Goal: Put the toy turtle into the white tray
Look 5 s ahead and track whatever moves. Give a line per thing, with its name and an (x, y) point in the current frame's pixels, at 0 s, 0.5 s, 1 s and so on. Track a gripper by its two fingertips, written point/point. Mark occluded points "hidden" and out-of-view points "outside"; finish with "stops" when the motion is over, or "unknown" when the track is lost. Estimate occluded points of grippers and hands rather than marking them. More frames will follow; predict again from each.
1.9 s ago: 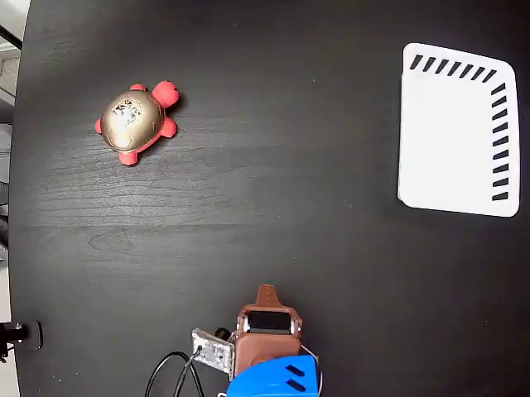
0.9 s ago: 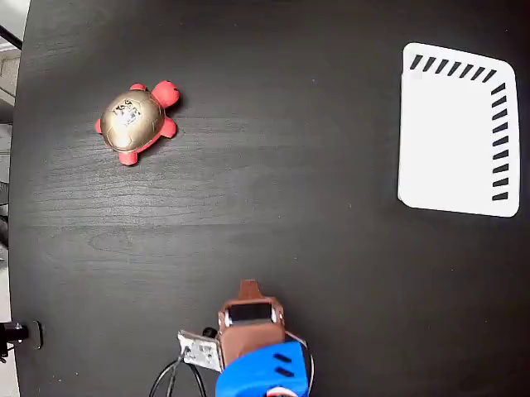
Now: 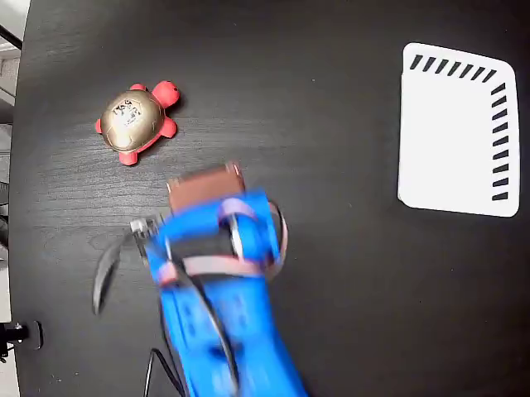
red toy turtle with gold shell: (137, 122) (137, 122) (137, 122) (137, 122) (137, 122) (137, 122) (137, 122) (147, 132) (157, 141) (209, 157) (269, 174)
brown gripper on blue arm: (205, 193)/(206, 198) (163, 152)/(175, 177) (132, 116)/(155, 161) (116, 87)/(153, 155) (101, 85)/(147, 153) (106, 88)/(150, 152) (110, 93)/(150, 151) (125, 105)/(157, 157) (140, 117)/(164, 163) (196, 133)/(211, 181) (258, 149)/(264, 200)

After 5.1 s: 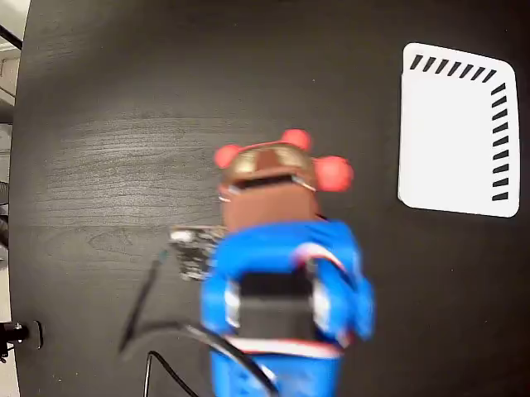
red toy turtle with gold shell: (277, 176) (341, 156) (406, 137) (465, 119) (453, 135) (456, 137) (447, 118) stops
brown gripper on blue arm: (267, 151)/(271, 203) (339, 134)/(331, 181) (411, 116)/(391, 160) (477, 101)/(446, 141) (465, 115)/(434, 154) (470, 118)/(438, 158) (492, 104)/(440, 160) (492, 111)/(447, 160) (433, 149)/(403, 194) (347, 200)/(333, 243) (260, 251)/(263, 293)

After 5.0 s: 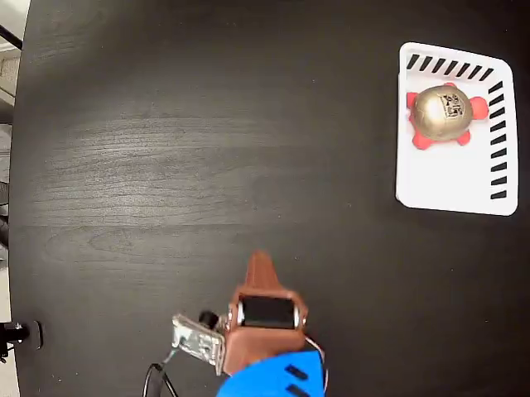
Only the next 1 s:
brown gripper on blue arm: (260, 251)/(263, 293) (262, 281)/(263, 293) (264, 285)/(265, 290)

